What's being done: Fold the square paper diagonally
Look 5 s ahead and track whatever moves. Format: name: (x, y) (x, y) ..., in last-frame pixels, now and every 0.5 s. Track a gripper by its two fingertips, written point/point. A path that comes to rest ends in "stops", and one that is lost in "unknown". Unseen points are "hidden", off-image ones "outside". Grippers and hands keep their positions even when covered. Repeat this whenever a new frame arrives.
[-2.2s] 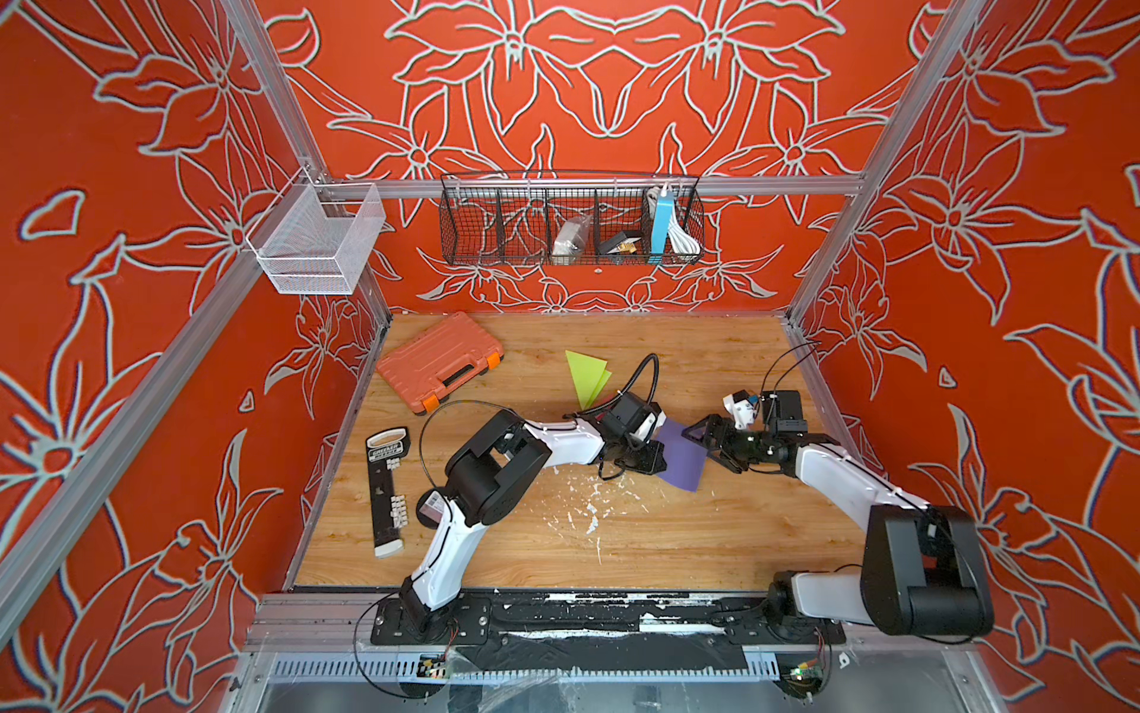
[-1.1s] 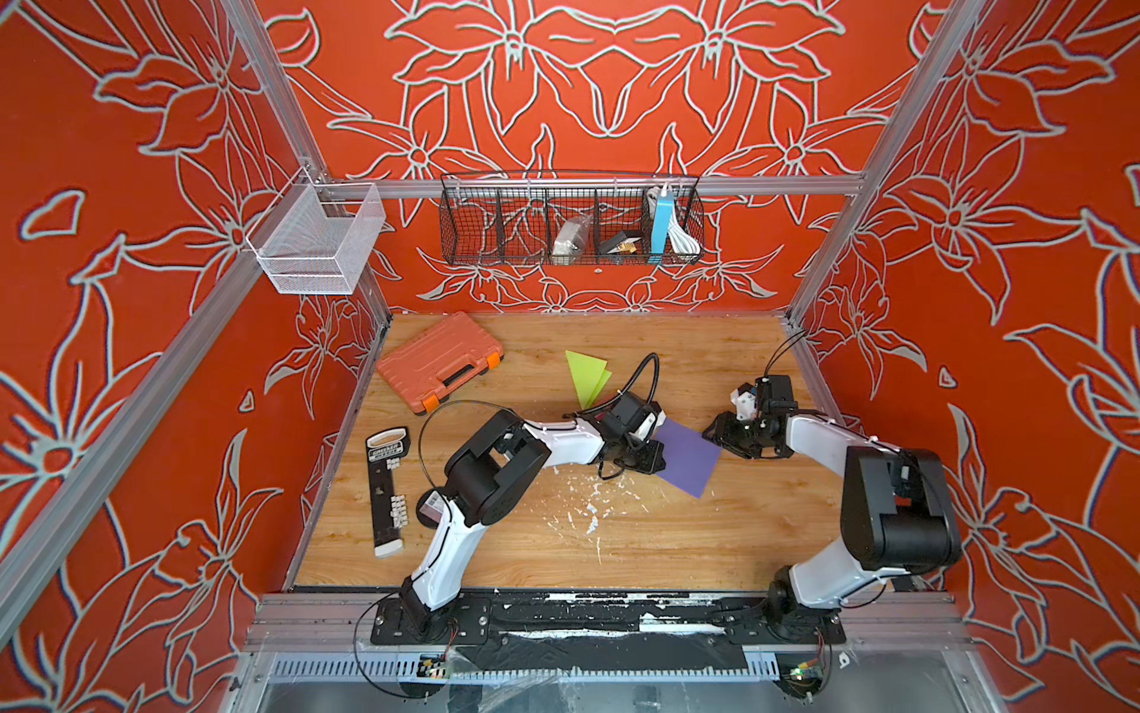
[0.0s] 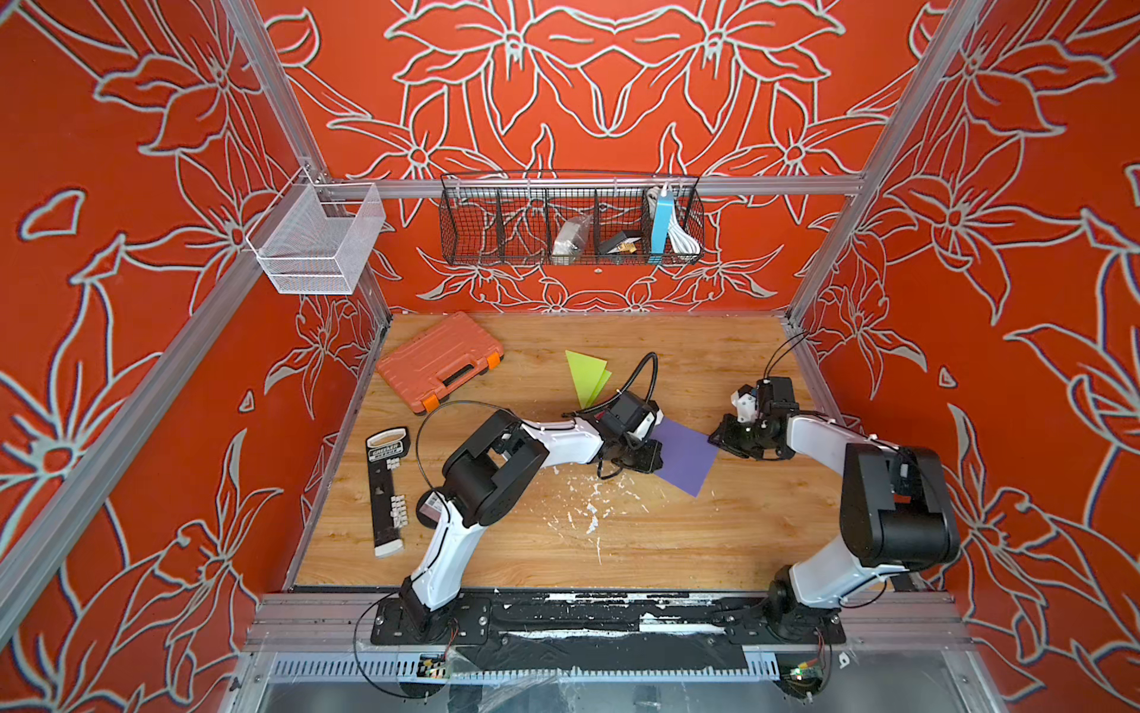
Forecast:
robot's left gripper: (659, 465)/(660, 465) (658, 464)/(660, 465) (658, 464)/(660, 465) (658, 464)/(660, 465) (657, 464)/(658, 465) (656, 464)/(657, 464) (651, 464)/(654, 465) (636, 460)/(640, 461) stops
robot's right gripper: (709, 440)/(716, 443) (707, 440)/(712, 442) (708, 442)/(710, 443) (694, 439)/(694, 439) (672, 447)/(672, 447) (662, 449)/(662, 449) (664, 453)/(664, 453) (663, 453)/(663, 453) (663, 444)/(663, 444) (653, 442)/(653, 442) (646, 448)/(646, 448)

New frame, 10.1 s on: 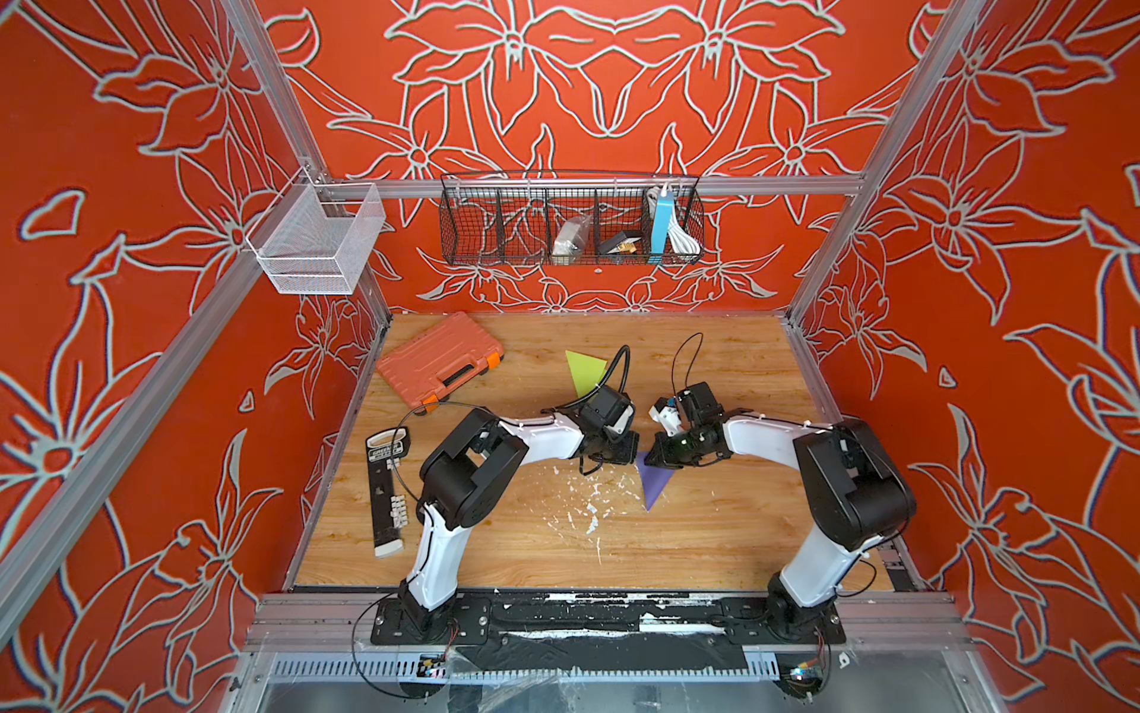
purple square paper: (657, 471) (657, 471) (657, 470) (657, 469) (657, 468) (658, 468) (659, 468) (661, 467) (661, 457) (658, 445) (654, 405)
robot's left gripper: (635, 455)/(635, 455) (642, 459)/(642, 459) (644, 462)/(644, 462) (647, 460)/(647, 460) (648, 460)/(648, 460) (648, 460)/(648, 460) (648, 460)/(648, 460) (649, 460)/(649, 460) (646, 462)/(648, 462) (625, 424)/(634, 423) (605, 373)/(616, 372)
robot's right gripper: (645, 463)/(645, 463) (645, 463)/(645, 463) (646, 462)/(646, 462) (657, 452)/(657, 452) (669, 452)/(688, 457) (664, 456)/(688, 467) (662, 454)/(680, 463) (659, 450)/(672, 458) (659, 451)/(668, 458) (657, 435)/(661, 437) (656, 379)/(660, 378)

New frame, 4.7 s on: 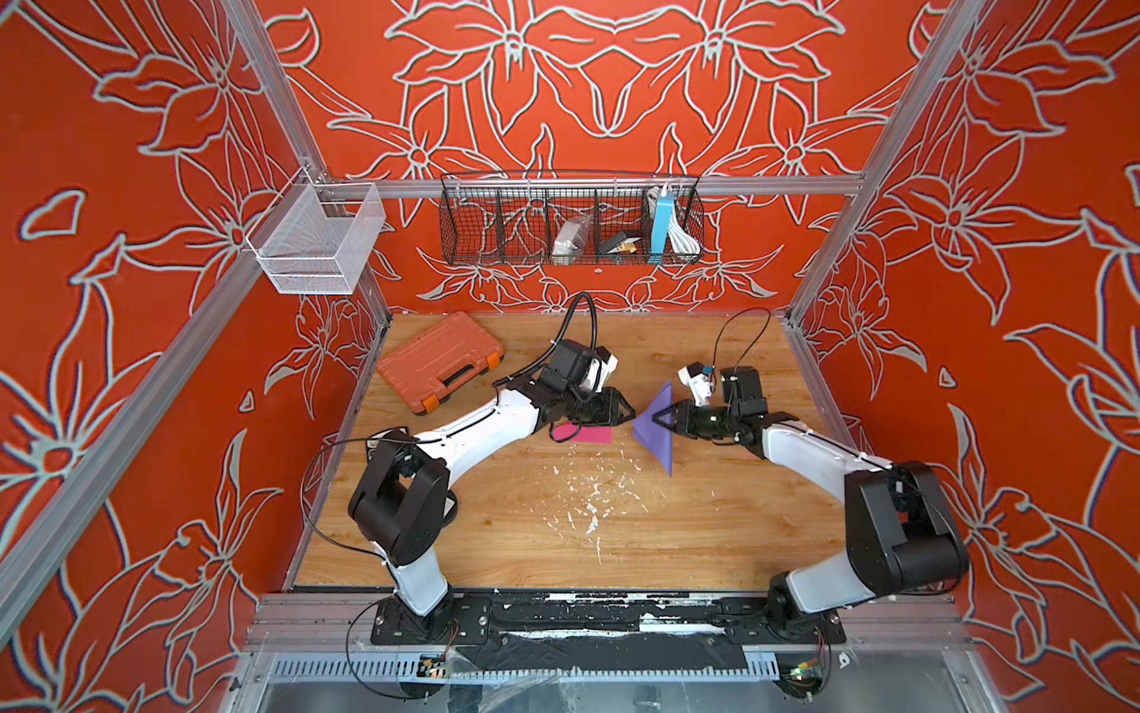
purple square paper: (655, 426) (654, 395) (652, 366) (652, 370) (652, 372) (649, 375) (648, 377) (647, 380) stops
robot's left gripper: (624, 415)/(634, 414) (604, 368)/(614, 370) (604, 377)/(612, 382) (611, 380)/(617, 383) stops
robot's right gripper: (654, 418)/(658, 419) (657, 372)/(659, 370) (654, 363)/(654, 362) (652, 368)/(651, 367) (650, 370)/(650, 369) (648, 375)/(648, 373) (646, 379)/(646, 376) stops

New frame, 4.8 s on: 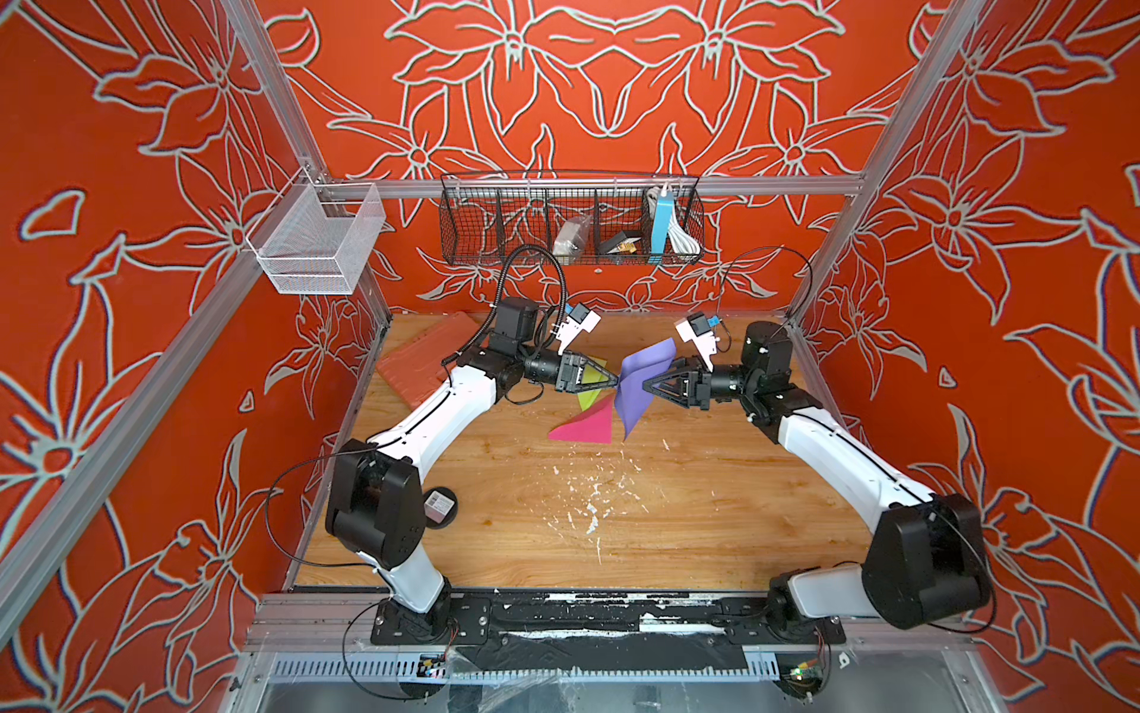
purple square paper: (641, 383) (640, 383) (643, 392) (655, 424) (650, 446) (652, 459) stops
robot's left gripper: (616, 381)/(616, 381) (616, 381)/(616, 381) (603, 378)/(610, 378) (600, 411)/(614, 413) (605, 424)/(614, 425) (616, 435)/(623, 436) (636, 447)/(643, 449) (636, 454)/(646, 455) (635, 460)/(645, 460) (637, 465)/(645, 464) (644, 468)/(644, 468)
robot's right gripper: (644, 385)/(642, 378) (644, 385)/(643, 381) (649, 393)/(650, 392) (660, 421)/(662, 422) (656, 439)/(658, 441) (659, 453)/(663, 455) stops

